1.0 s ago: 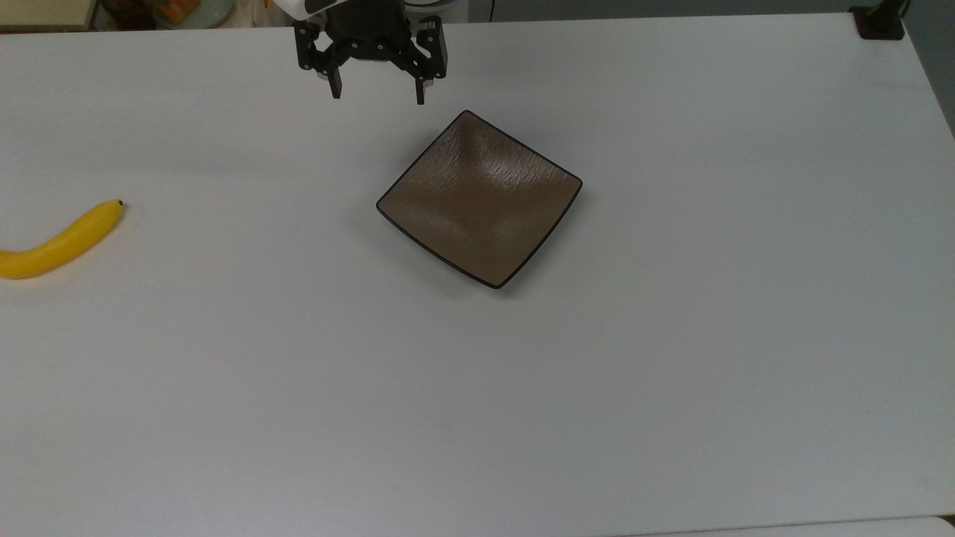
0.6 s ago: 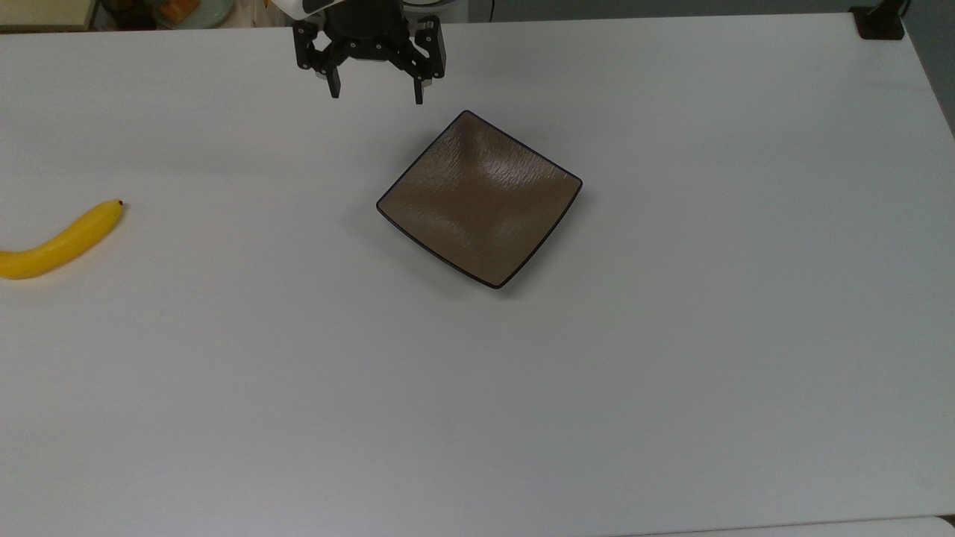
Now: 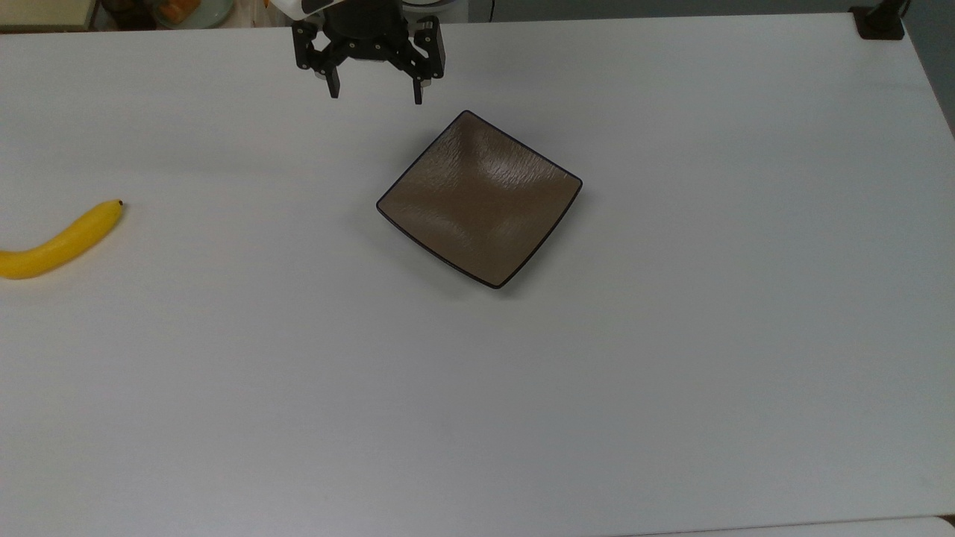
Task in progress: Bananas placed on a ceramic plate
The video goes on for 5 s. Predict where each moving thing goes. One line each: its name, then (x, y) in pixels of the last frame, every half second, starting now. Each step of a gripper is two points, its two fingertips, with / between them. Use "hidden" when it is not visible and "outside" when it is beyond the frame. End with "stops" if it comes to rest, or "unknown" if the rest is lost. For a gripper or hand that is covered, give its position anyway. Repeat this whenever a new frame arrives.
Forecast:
yellow banana: (57, 249) (57, 249) (57, 249) (57, 249) (57, 249) (57, 249) (57, 249) (57, 251) (51, 258) (78, 246) (166, 212)
gripper: (338, 93)/(415, 98) (328, 93)/(404, 99) (251, 99)/(327, 114) (143, 113)/(208, 139) (90, 163)/(137, 199) (61, 198)/(92, 240) (42, 214)/(69, 257) (58, 236)/(82, 272) (51, 253)/(60, 266) (82, 245)/(94, 258) (164, 201)/(183, 210)

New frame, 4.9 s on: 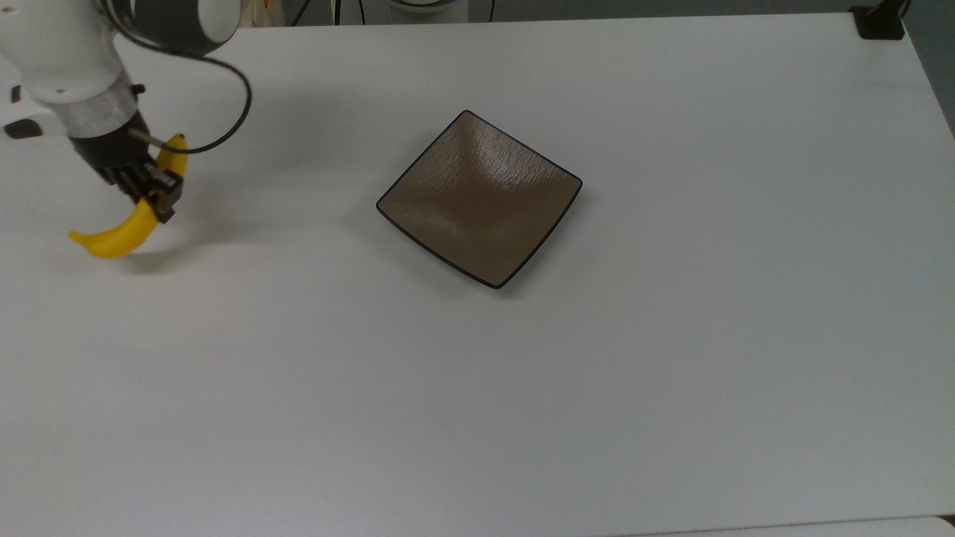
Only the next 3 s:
yellow banana: (143, 213) (271, 209) (399, 206) (464, 212) (490, 211) (480, 205) (470, 204)
gripper: (147, 208)/(165, 217) (264, 191)/(286, 196) (401, 182)/(423, 182) (449, 178)/(487, 175) (426, 163)/(498, 161) (384, 112)/(459, 110) (351, 73)/(429, 73)

